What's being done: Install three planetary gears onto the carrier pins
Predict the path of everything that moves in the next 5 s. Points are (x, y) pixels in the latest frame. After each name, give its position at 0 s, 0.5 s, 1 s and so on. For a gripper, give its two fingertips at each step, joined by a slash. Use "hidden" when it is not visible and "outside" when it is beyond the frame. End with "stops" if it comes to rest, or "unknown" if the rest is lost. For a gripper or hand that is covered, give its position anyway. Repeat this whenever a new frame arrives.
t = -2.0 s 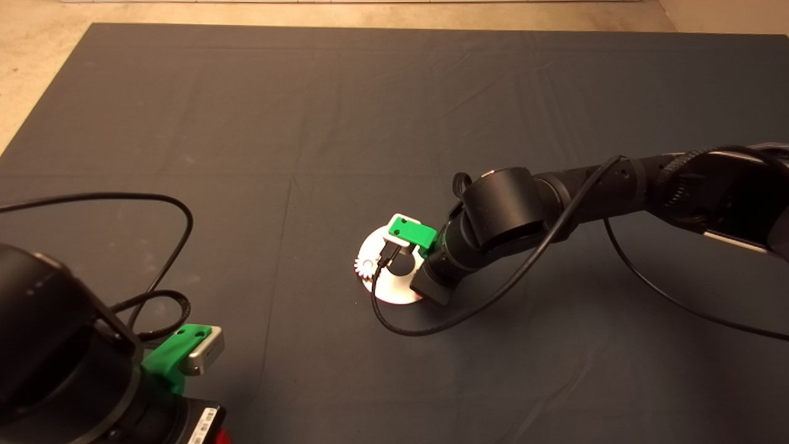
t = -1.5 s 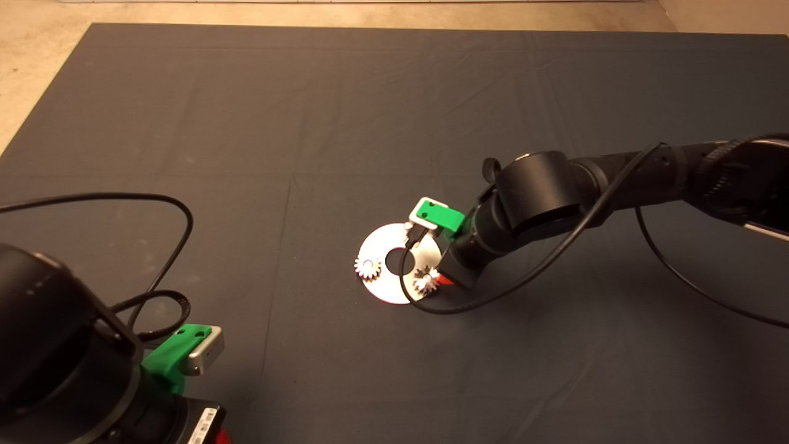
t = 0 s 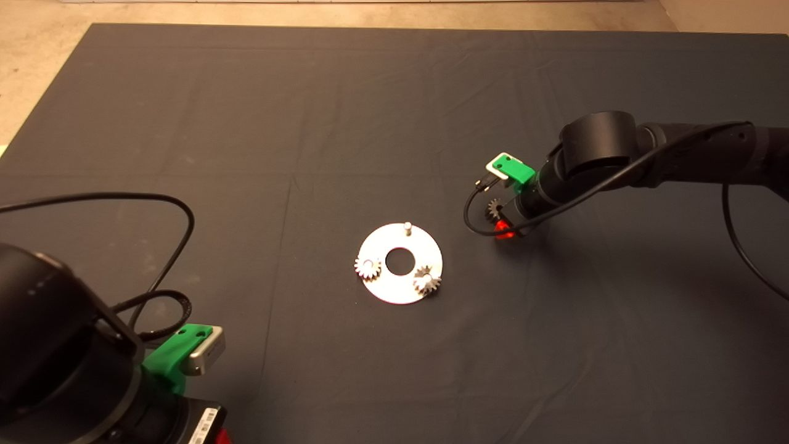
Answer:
robot's right gripper: (500, 233)/(534, 206) (507, 217)/(545, 197) (504, 193)/(544, 171) (506, 186)/(548, 167) (504, 211)/(546, 195) (491, 208)/(532, 193) (486, 201)/(525, 188) (484, 201)/(523, 189) (483, 206)/(522, 194) stops

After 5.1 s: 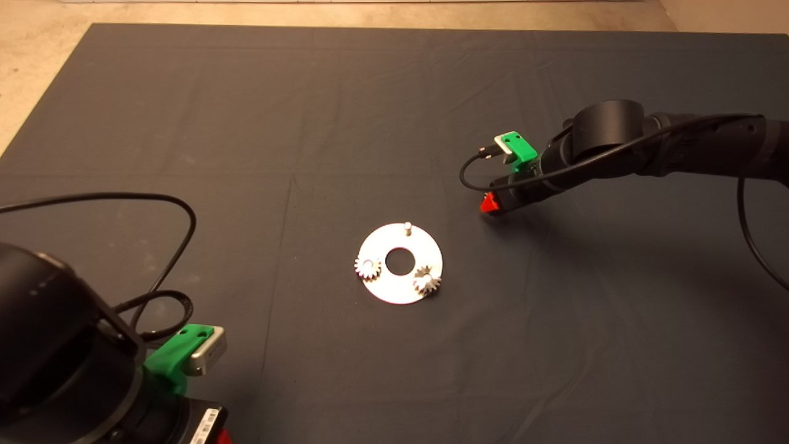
robot's right gripper: (486, 207)/(518, 197) (489, 206)/(517, 197) (489, 205)/(517, 195) (487, 205)/(515, 195) (482, 213)/(507, 204) (484, 212)/(509, 203) (483, 205)/(506, 197) (484, 204)/(504, 197) (486, 204)/(503, 198) (486, 203)/(503, 198) (485, 196)/(502, 190)

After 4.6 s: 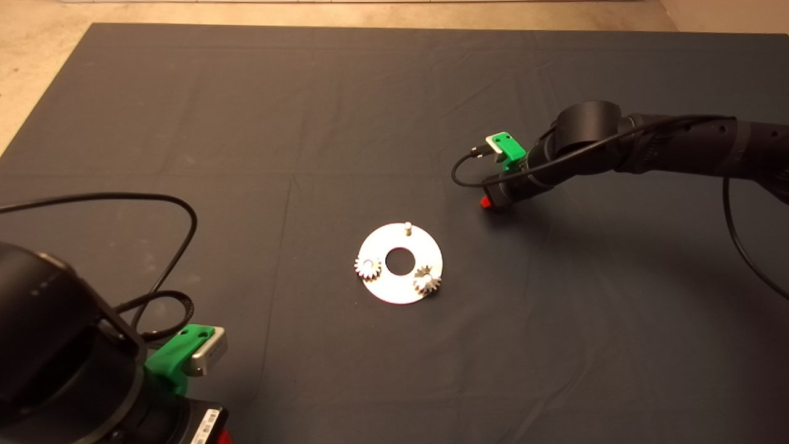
small metal gear: (496, 202) (494, 195) (485, 197) (466, 201) (448, 206) (431, 210) (419, 214) (413, 218) stops
robot's right gripper: (487, 202)/(504, 196) (482, 197)/(500, 191) (473, 200)/(490, 193) (449, 209)/(467, 200) (430, 208)/(448, 198) (415, 210)/(432, 200) (403, 210)/(420, 200) (405, 219)/(422, 209) (405, 222)/(421, 212) (404, 223)/(421, 212) (397, 225)/(414, 214)

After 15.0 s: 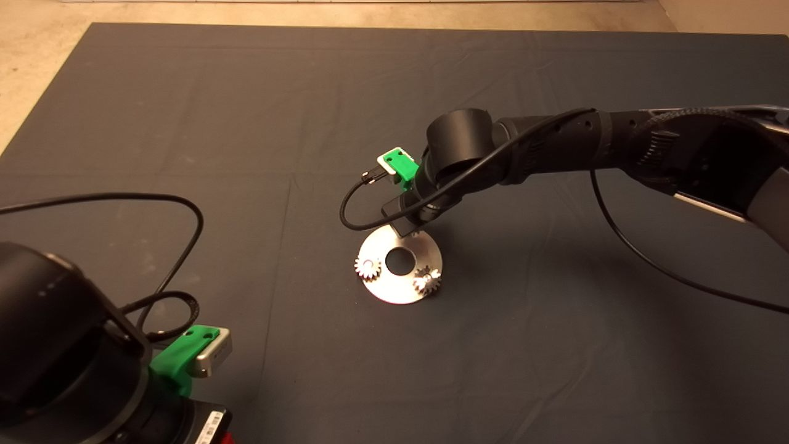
robot's right gripper: (399, 226)/(417, 215) (398, 226)/(415, 216) (394, 226)/(412, 216) (396, 226)/(413, 216) (399, 225)/(416, 215) (398, 225)/(416, 215) (400, 234)/(417, 224) (400, 234)/(418, 224) (400, 234)/(418, 223) (400, 232)/(421, 220) (405, 218)/(433, 201)

